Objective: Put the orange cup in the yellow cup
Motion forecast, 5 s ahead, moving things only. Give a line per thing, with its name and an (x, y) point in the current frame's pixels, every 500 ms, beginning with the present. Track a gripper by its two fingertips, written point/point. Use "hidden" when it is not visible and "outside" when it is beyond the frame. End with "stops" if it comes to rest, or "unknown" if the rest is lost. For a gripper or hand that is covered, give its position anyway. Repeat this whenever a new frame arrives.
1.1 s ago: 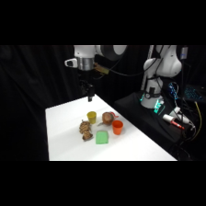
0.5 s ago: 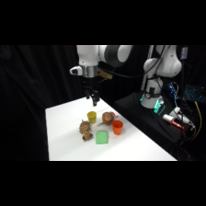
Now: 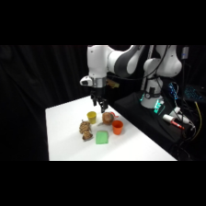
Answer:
orange cup: (117, 127) (117, 127) (117, 127) (117, 127) (118, 127) (118, 127) (114, 123) (107, 119) (101, 114) (94, 110) (91, 108)
gripper: (95, 105)/(102, 112) (102, 110)/(109, 116) (106, 114)/(115, 121) (109, 117)/(118, 124) (112, 121)/(118, 125) (115, 124)/(115, 124) (113, 122)/(114, 122) (106, 117)/(107, 117) (97, 111)/(98, 111) (91, 106)/(92, 106) (88, 104)/(89, 105)

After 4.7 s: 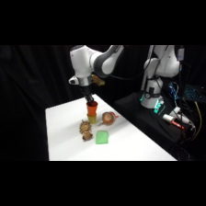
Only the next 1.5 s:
orange cup: (92, 108) (90, 108) (90, 108) (91, 115)

